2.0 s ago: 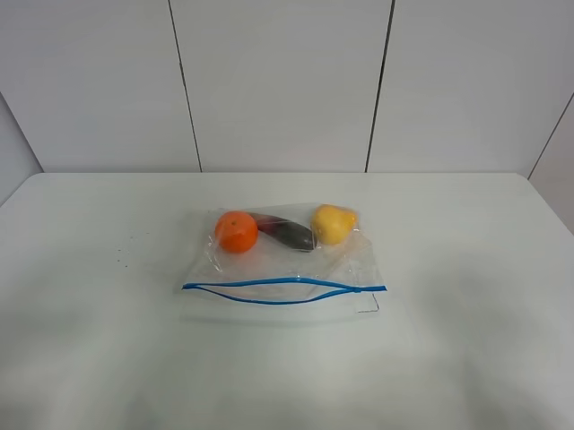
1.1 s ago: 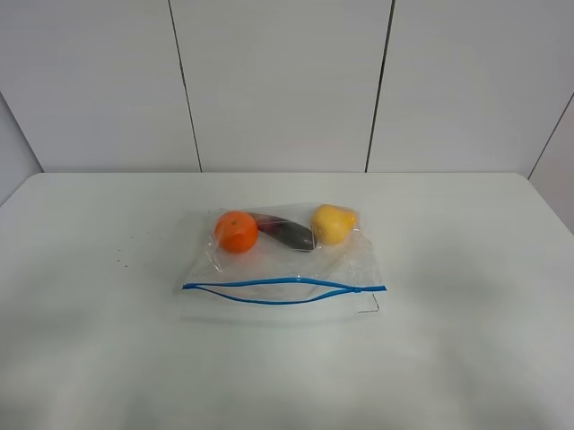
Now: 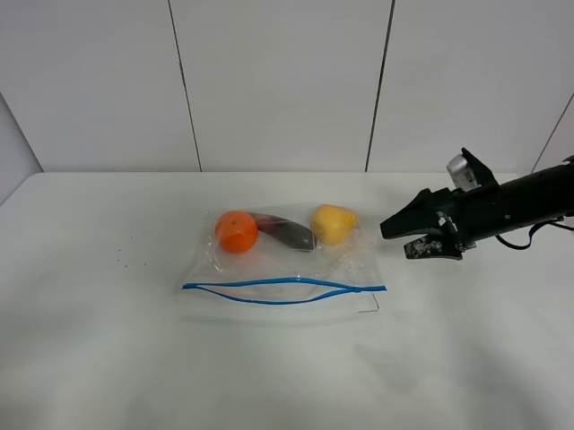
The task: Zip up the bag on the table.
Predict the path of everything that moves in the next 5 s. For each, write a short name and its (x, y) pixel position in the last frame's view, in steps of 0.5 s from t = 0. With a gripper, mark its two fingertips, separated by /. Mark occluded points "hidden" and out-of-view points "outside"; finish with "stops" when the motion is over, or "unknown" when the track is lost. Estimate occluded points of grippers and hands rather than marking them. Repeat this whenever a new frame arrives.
clear zip bag with blue zipper: (284, 254) (284, 254) (284, 254) (284, 254) (283, 252) (283, 250) (283, 250) (284, 247) (286, 241) (298, 231) (299, 231)
orange: (236, 232) (236, 232) (236, 232) (236, 232) (235, 231) (235, 230) (235, 230) (237, 231) (241, 229) (261, 223) (262, 224)
purple eggplant: (283, 231) (283, 231) (283, 231) (283, 231) (283, 231) (283, 231) (283, 231) (285, 233) (290, 235) (304, 240) (305, 241)
yellow pear: (333, 224) (333, 224) (333, 224) (333, 224) (333, 224) (333, 224) (334, 225) (336, 227) (341, 228) (361, 243) (362, 245)
right gripper: (381, 231)/(404, 252) (374, 242)/(388, 264) (345, 258)/(358, 279) (341, 255)/(358, 277) (347, 263)/(355, 274) (350, 267)/(353, 273) (351, 269)/(354, 275) (352, 264)/(355, 271) (354, 254)/(358, 261) (360, 229)/(364, 237) (361, 228)/(364, 236)

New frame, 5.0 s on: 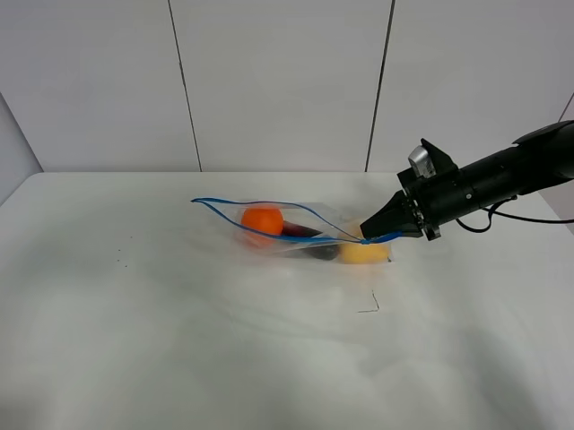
left gripper: outside outside outside (265, 180)/(280, 249) (315, 206)/(322, 263) (364, 232)/(364, 277) (361, 222)/(365, 259) (361, 224)/(365, 255) (360, 226)/(362, 249) (361, 230)/(362, 246) (361, 234)/(362, 244)

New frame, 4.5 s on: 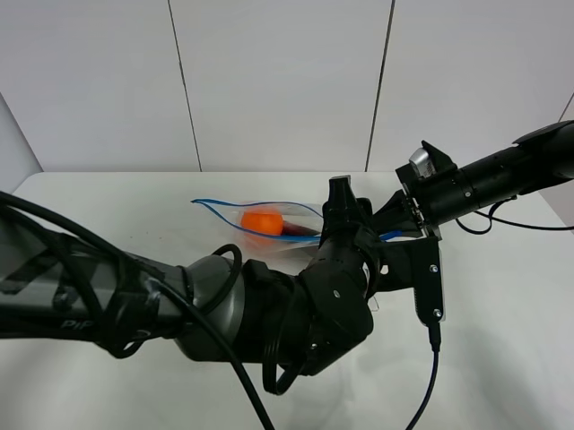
left gripper: (361, 230)/(362, 246) (361, 233)/(362, 244) (361, 237)/(362, 242) (361, 237)/(362, 241) (361, 237)/(362, 241) (361, 237)/(362, 241) (360, 237)/(361, 241) (347, 234)/(348, 238) (332, 231)/(333, 235) (311, 227)/(311, 231) (274, 222)/(275, 226)

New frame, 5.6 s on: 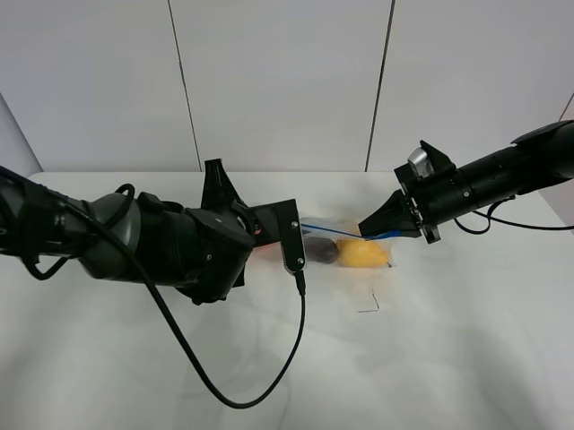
left gripper: (233, 211)/(234, 215) (216, 206)/(217, 210) (208, 206)/(209, 209) (200, 205)/(201, 209) (194, 202)/(198, 217) (190, 202)/(197, 227) (184, 202)/(194, 237) (149, 195)/(133, 219) (104, 193)/(31, 177) (32, 202)/(0, 191) (11, 242)/(0, 233)

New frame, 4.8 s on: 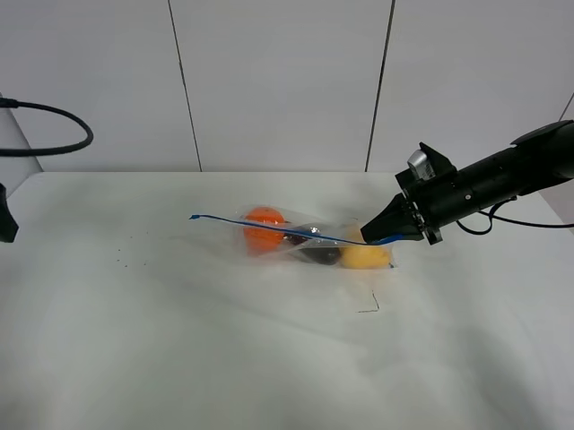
right gripper: (361, 231)/(364, 239) (361, 231)/(364, 239) (361, 231)/(364, 239) (361, 231)/(364, 239) (361, 231)/(364, 239) (361, 231)/(364, 239) (360, 230)/(365, 240) (355, 226)/(371, 247) (352, 225)/(379, 256) (355, 225)/(385, 256) (358, 225)/(391, 256)

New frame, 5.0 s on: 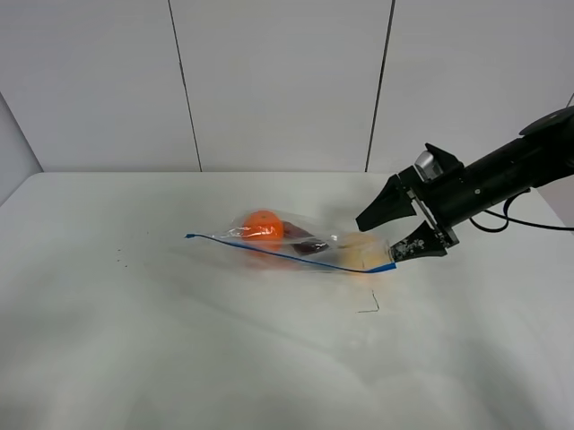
clear zip bag with blue zipper: (298, 245) (297, 268) (296, 274) stops
orange: (262, 232) (260, 242) stops
right gripper: (358, 225)/(392, 256) (406, 229)/(452, 249) (484, 232)/(554, 235) (508, 239)/(552, 235) (522, 241)/(538, 243) (513, 249)/(517, 258) (532, 273)/(535, 285) (554, 295)/(556, 309) outside outside outside

